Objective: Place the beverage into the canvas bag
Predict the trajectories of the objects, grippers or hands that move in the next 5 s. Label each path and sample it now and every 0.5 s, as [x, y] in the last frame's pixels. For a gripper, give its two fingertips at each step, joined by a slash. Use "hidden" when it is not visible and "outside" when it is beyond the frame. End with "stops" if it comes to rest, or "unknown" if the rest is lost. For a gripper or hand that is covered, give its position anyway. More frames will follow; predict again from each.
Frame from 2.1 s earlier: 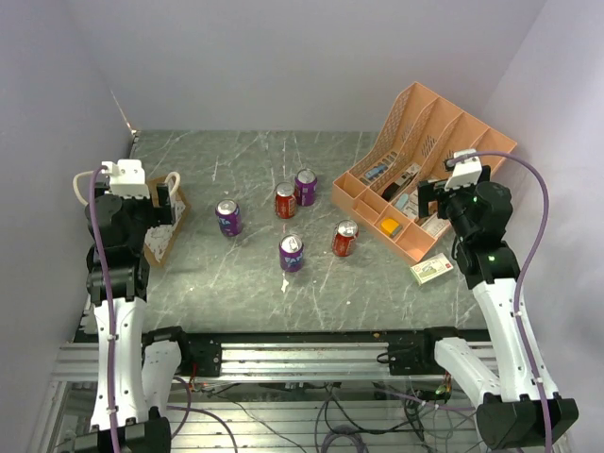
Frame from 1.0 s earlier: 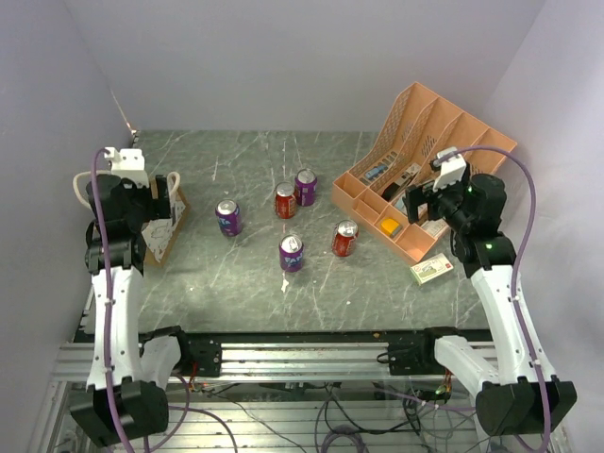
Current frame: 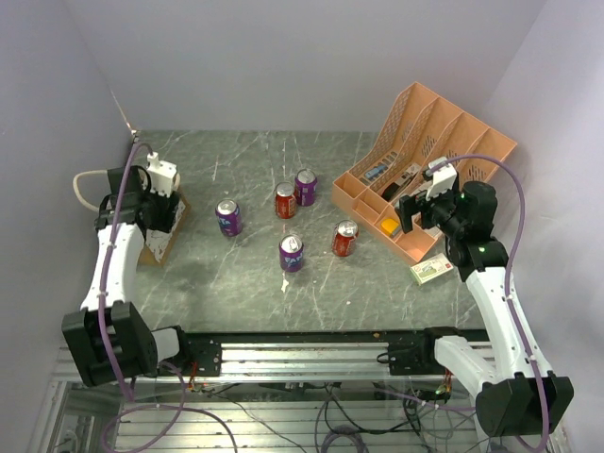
canvas bag: [149, 218] [153, 230] [158, 255] [175, 271] [217, 270] [236, 266] stops
robot's left gripper: [150, 213]/[172, 220] [183, 224]/[183, 224] [170, 252]/[171, 253] [186, 281]/[186, 282] [234, 285]/[234, 286] [229, 266]/[230, 282] [220, 221]/[236, 255] [177, 164]/[213, 178] [203, 187]/[232, 196] [214, 205]/[240, 214] [218, 214]/[243, 224]
robot's right gripper: [396, 208]/[429, 192] [395, 210]/[427, 194] [394, 211]/[426, 195] [394, 212]/[425, 196] [392, 213]/[423, 198] [393, 214]/[424, 198] [392, 214]/[423, 199] stops

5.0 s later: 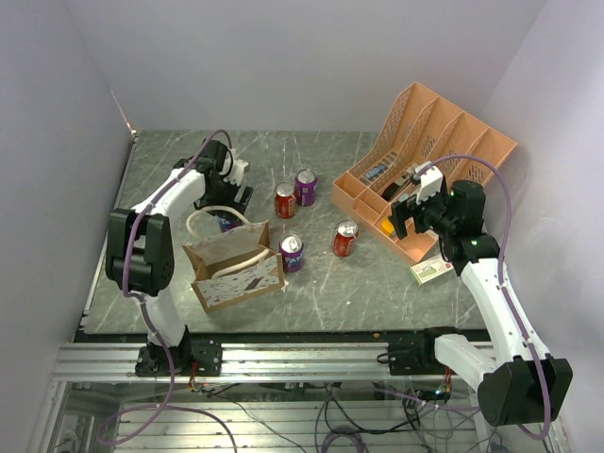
purple soda can: [228, 218] [226, 215] [223, 202] [224, 183] [235, 171] [233, 216] [231, 253] [236, 255] [239, 257] hidden hidden
robot's left gripper: [219, 215]/[243, 225] [219, 215]/[238, 224] [215, 200]/[234, 210] [208, 174]/[229, 187] [216, 160]/[238, 180] [214, 223]/[228, 247] [221, 242]/[231, 264] [229, 245]/[238, 266] [231, 249]/[241, 270] [235, 244]/[246, 264] [241, 242]/[252, 261]
robot's right gripper: [389, 216]/[419, 199] [389, 217]/[419, 199] [389, 217]/[419, 199] [389, 217]/[419, 199] [388, 217]/[418, 200] [384, 219]/[412, 199] [359, 223]/[381, 198] [309, 248]/[314, 216] [281, 273]/[280, 249] [273, 263]/[274, 253] [277, 268]/[277, 259]

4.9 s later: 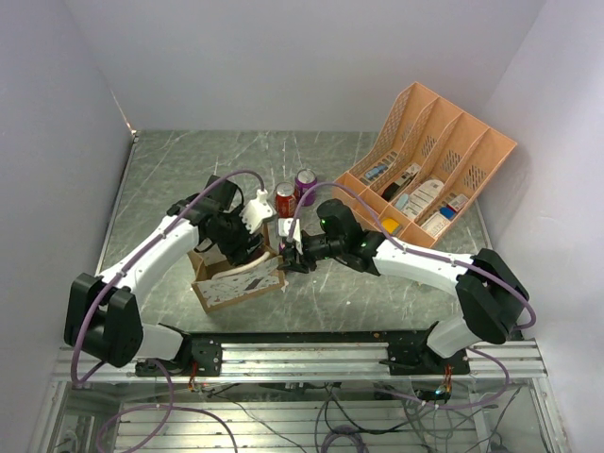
robot's left gripper: [240, 242]/[251, 262] [244, 244]/[255, 262] [247, 246]/[257, 265] [247, 246]/[257, 266] [246, 232]/[258, 257] [242, 201]/[257, 229] [231, 194]/[252, 223] [242, 189]/[260, 218] [278, 193]/[290, 222] [297, 222]/[305, 251] [294, 231]/[302, 258]
robot's right gripper: [277, 268]/[277, 259] [277, 268]/[277, 259] [279, 269]/[278, 257] [283, 269]/[282, 249] [289, 271]/[287, 247] [297, 256]/[299, 228] [303, 256]/[306, 227] [308, 251]/[312, 221] [341, 209]/[356, 183] [356, 200]/[374, 177] [355, 204]/[372, 181]

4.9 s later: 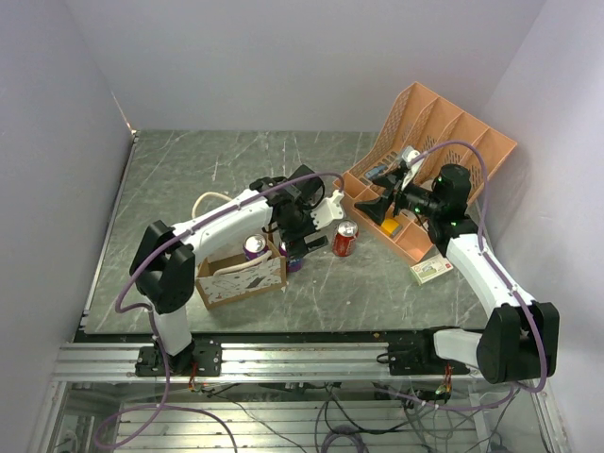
purple soda can: [292, 254] [292, 254] [295, 246] [286, 235] [262, 219] [233, 239] [237, 252] hidden hidden hidden [262, 267]
robot's left gripper: [294, 231]/[302, 258] [290, 243]/[298, 267] [291, 242]/[298, 263] [294, 213]/[301, 238] [251, 203]/[263, 231] [218, 223]/[233, 246] [225, 240]/[236, 262] [236, 251]/[244, 273] [247, 253]/[254, 273] [254, 254]/[260, 274] [260, 256]/[266, 276]
robot's right gripper: [355, 203]/[372, 180] [355, 206]/[371, 182] [355, 207]/[370, 184] [358, 206]/[373, 181] [357, 209]/[372, 184] [317, 242]/[319, 212] [293, 265]/[292, 244] [293, 260]/[292, 241] [296, 256]/[295, 238] [294, 266]/[293, 249] [292, 266]/[291, 250]

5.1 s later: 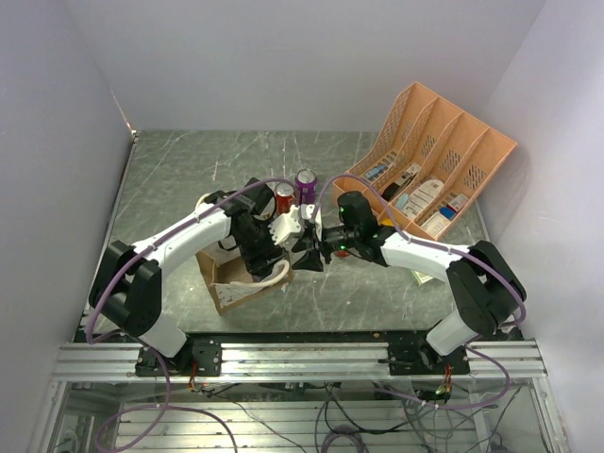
robot's left gripper: [261, 257]/[267, 277] [261, 257]/[267, 277] [261, 257]/[267, 277] [260, 255]/[268, 278] [259, 252]/[267, 277] [254, 246]/[262, 273] [249, 243]/[259, 271] [245, 221]/[258, 252] [228, 207]/[249, 236] [243, 173]/[267, 198] [265, 177]/[286, 198]
robot's right gripper: [292, 266]/[291, 251] [292, 268]/[292, 254] [292, 268]/[292, 254] [292, 267]/[292, 254] [292, 267]/[292, 255] [290, 262]/[290, 249] [289, 260]/[288, 247] [294, 256]/[295, 242] [331, 215]/[338, 193] [361, 201]/[382, 174] [374, 203]/[399, 178]

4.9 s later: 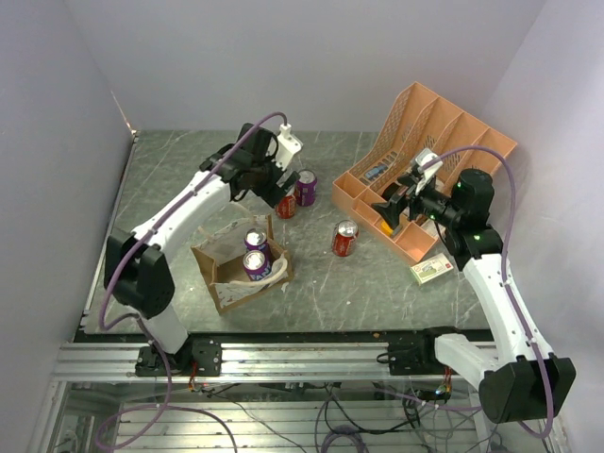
red soda can: [285, 201] [285, 201] [285, 201] [284, 199] [283, 194] [281, 189] [264, 212] [241, 241] [233, 250] stops
robot's left gripper: [261, 176]/[283, 198] [273, 182]/[293, 201] [280, 185]/[298, 203] [281, 189]/[296, 203] [279, 191]/[293, 206] [278, 165]/[292, 184] [259, 183]/[273, 208] [230, 222]/[242, 247] [222, 228]/[235, 251] stops

